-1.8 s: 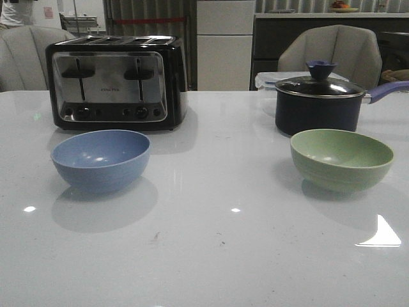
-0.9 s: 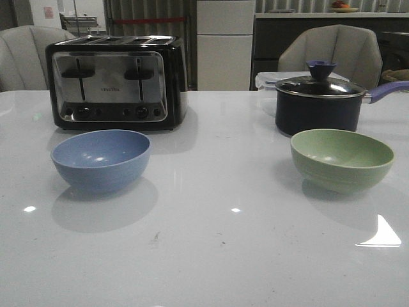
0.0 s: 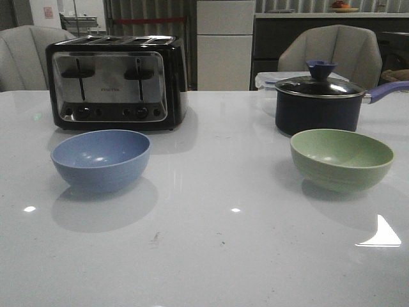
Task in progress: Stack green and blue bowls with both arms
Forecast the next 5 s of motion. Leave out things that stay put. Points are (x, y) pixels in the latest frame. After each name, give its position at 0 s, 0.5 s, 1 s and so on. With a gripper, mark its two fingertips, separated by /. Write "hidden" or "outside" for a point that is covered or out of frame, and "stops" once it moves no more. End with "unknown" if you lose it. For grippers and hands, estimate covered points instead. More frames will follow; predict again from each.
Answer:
green bowl: (342, 160) (342, 160) (342, 160) (342, 160) (344, 155) (304, 168) (225, 199) (208, 206) stops
robot's right gripper: outside outside outside (399, 147)/outside (376, 168)/(399, 172) (325, 131)/(338, 133) (243, 189)/(255, 188) (238, 184)/(264, 180) (294, 102)/(324, 97) outside outside

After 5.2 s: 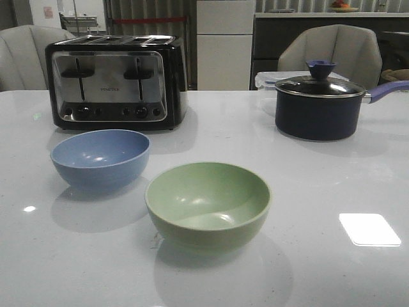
blue bowl: (101, 161) (101, 161) (101, 161) (102, 159) (149, 145) (195, 132) (208, 182) (208, 190) stops
robot's left gripper: outside (8, 127)/(52, 135) (54, 160)/(85, 165) (69, 158)/(78, 159) (77, 89)/(86, 90) (161, 106)/(169, 107) (172, 165)/(179, 168) (168, 175)/(192, 182) (132, 66)/(157, 71) outside/(9, 42) outside

